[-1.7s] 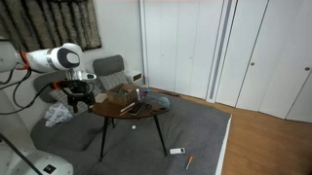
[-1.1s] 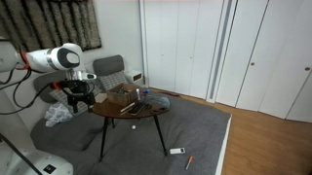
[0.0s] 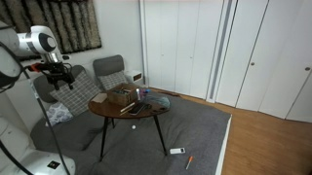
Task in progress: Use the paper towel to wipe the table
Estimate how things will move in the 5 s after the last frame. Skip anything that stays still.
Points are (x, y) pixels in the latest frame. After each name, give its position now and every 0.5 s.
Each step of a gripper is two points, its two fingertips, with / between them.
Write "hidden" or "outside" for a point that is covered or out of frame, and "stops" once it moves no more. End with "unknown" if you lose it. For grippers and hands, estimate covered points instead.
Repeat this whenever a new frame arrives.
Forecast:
gripper: (72, 89)/(60, 90) (74, 86)/(62, 87) (75, 86)/(63, 86) (80, 88)/(70, 88) (86, 91)/(78, 90) (93, 93)/(85, 92) (99, 94)/(92, 93) (99, 95)/(92, 94) (102, 97)/(95, 96) (103, 99)/(98, 98) (101, 98)/(100, 98)

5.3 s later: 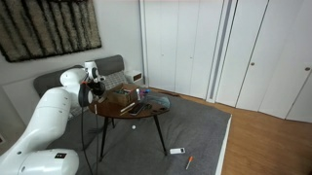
brown paper towel: (100, 98) (102, 98) (103, 96) (103, 95) (98, 96) (102, 98) (106, 94) (103, 95) (99, 97) stops
gripper: (100, 99)/(100, 99) (104, 98)/(104, 98) (107, 97)/(107, 97) (104, 95)/(104, 95) (99, 97)/(99, 97) (105, 99)/(105, 99) (111, 95)/(111, 95) (105, 94)/(105, 94) (100, 97)/(100, 97) (98, 100)/(98, 100) (98, 100)/(98, 100)

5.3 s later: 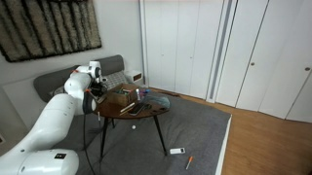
brown paper towel: (100, 98) (100, 99) (101, 100) (100, 100) (97, 100) (101, 102) (104, 104) (103, 104) (99, 103) (95, 101) (97, 99)
gripper: (99, 100)/(99, 100) (100, 103)/(100, 103) (100, 103)/(100, 103) (99, 103)/(99, 103) (96, 104)/(95, 104) (100, 106)/(100, 106) (102, 109)/(102, 109) (104, 109)/(104, 109) (99, 107)/(98, 107) (94, 104)/(94, 104) (95, 101)/(95, 101)

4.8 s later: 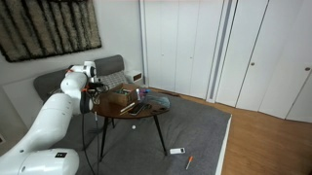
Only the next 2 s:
brown paper towel: (95, 100) (99, 98) (102, 98) stops
gripper: (94, 102)/(93, 102) (99, 100)/(99, 100) (104, 99)/(102, 98) (105, 93)/(100, 92) (102, 86)/(95, 84)

